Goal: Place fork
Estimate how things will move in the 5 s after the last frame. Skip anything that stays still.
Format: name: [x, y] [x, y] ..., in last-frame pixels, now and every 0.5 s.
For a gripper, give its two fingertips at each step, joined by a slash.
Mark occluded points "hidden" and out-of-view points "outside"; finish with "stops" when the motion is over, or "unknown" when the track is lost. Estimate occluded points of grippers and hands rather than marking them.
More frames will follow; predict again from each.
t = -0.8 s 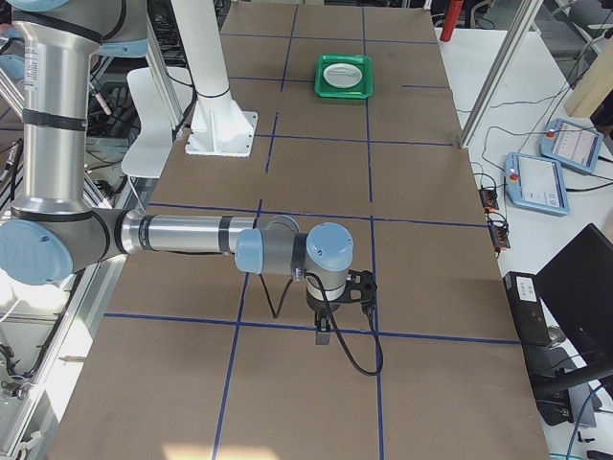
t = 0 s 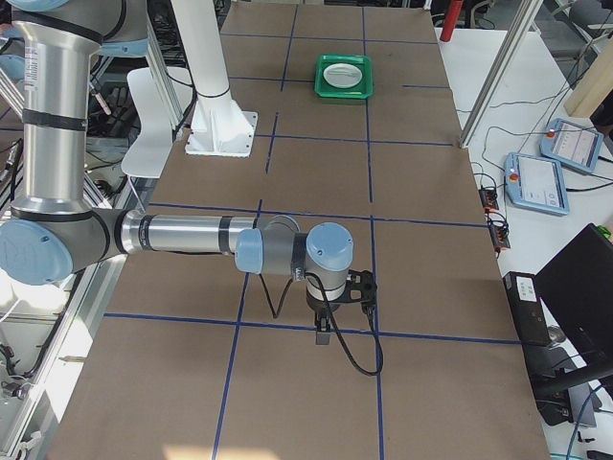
pale green plastic fork: [342, 75] [342, 75] [342, 75] [342, 75] [342, 75] [342, 75] [342, 75] [342, 74] [342, 74] [346, 64] [346, 59]
right gripper: outside outside [343, 32]/[343, 29] [341, 48]/[341, 44] [340, 63]/[340, 60] [338, 76]/[338, 72] [337, 77]/[337, 73] [337, 77]/[337, 74] [337, 76]/[337, 74] [341, 66]/[341, 64] [342, 60]/[342, 58]

